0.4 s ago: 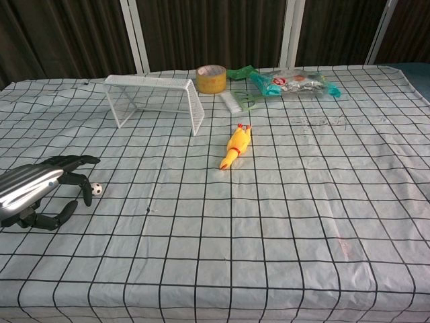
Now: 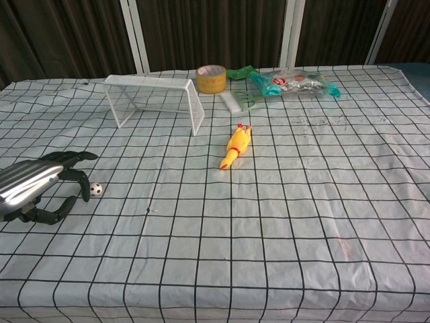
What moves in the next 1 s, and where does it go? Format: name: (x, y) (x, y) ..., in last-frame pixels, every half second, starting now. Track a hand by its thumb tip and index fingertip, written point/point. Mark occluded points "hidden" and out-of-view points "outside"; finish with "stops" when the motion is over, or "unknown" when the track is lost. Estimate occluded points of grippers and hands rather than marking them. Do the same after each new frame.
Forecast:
miniature soccer ball: (95, 189) (119, 154) (143, 114)
robot hand: (74, 198)/(87, 200) (93, 149)/(113, 132) (87, 100)/(103, 39)

